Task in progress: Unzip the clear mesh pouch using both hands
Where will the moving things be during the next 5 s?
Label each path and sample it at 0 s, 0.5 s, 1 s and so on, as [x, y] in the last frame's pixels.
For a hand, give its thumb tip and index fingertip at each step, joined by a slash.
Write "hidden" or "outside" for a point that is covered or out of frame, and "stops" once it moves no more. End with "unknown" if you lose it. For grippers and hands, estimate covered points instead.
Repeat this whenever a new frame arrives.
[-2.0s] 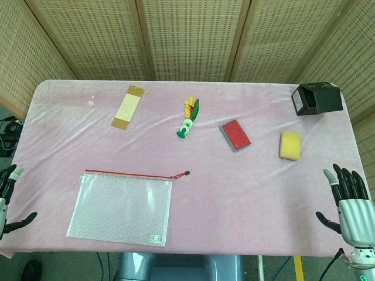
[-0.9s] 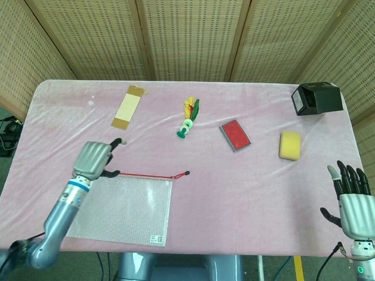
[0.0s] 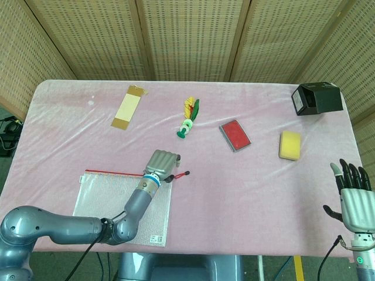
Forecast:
clear mesh pouch with red zipper: [122, 208] [122, 208] [122, 208] [122, 208] [122, 208] [122, 208] [123, 207] [130, 202] [138, 196] [149, 191] [155, 190]
left robot hand: [173, 176]/[178, 165] [177, 178]/[181, 169] [178, 179]/[182, 171] [177, 179]/[181, 172] [177, 179]/[181, 173] [177, 177]/[180, 173] [178, 172]/[180, 169] [178, 163]/[179, 161] [182, 157]/[182, 155] [189, 154]/[190, 152] [195, 154]/[196, 152]
right robot hand: [324, 206]/[332, 164] [324, 205]/[332, 163] [325, 205]/[332, 163] [324, 206]/[332, 164] [324, 206]/[331, 164] [323, 206]/[331, 164] [321, 207]/[328, 165] [306, 206]/[310, 164] [270, 200]/[271, 158] [229, 188]/[227, 161] [206, 181]/[206, 159]

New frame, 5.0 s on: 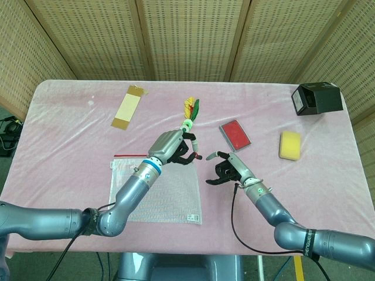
clear mesh pouch with red zipper: [155, 190] [158, 189] [159, 188] [162, 187] [162, 188] [167, 184] [174, 181] [182, 175] [192, 164] [197, 155] [200, 151]
left robot hand: [195, 154]/[196, 152] [199, 154]/[199, 152] [200, 154]/[201, 152] [201, 156]/[203, 154] [201, 156]/[203, 155] [190, 152]/[192, 149] [180, 148]/[181, 145] [171, 143]/[171, 140] [152, 134]/[153, 131] [136, 128]/[137, 125] [129, 126]/[129, 123]
right robot hand: [206, 181]/[206, 159] [196, 174]/[203, 154] [193, 172]/[203, 154] [197, 164]/[203, 154] [199, 164]/[203, 155] [202, 158]/[202, 153] [205, 152]/[207, 147] [213, 144]/[215, 138] [230, 134]/[234, 127] [240, 129]/[243, 123] [245, 126]/[249, 120]

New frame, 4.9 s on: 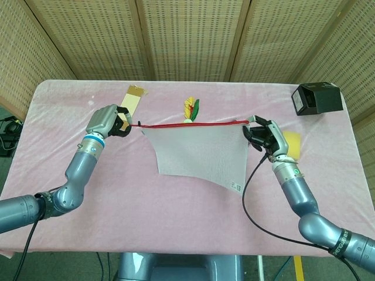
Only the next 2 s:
clear mesh pouch with red zipper: [200, 152] [202, 148] [203, 148] [206, 145] [207, 143]
left robot hand: [130, 126]/[131, 124] [123, 123]/[124, 121] [123, 124]/[124, 121] [124, 129]/[119, 102] [98, 140]/[87, 94]
right robot hand: [244, 126]/[248, 121] [248, 125]/[253, 119] [250, 126]/[253, 120] [249, 135]/[262, 109] [270, 158]/[280, 116]

